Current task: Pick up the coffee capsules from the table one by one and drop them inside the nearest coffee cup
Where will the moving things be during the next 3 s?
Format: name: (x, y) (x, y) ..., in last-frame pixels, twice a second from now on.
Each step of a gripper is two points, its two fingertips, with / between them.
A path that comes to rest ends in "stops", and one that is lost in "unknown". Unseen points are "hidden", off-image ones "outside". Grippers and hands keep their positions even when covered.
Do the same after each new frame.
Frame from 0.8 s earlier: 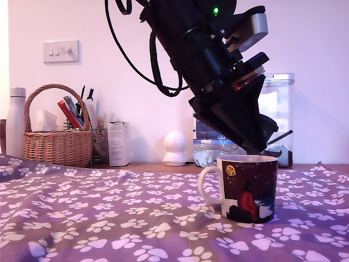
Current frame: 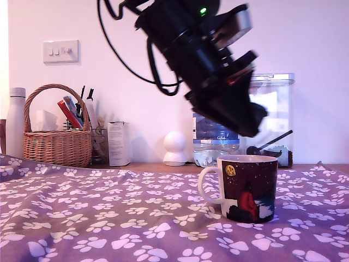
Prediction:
black robot gripper: (254, 135)/(245, 134) (253, 146)/(242, 144) (253, 156)/(238, 154) (255, 162)/(236, 160) (250, 147)/(228, 146) (200, 118)/(186, 117) (149, 88)/(145, 87)

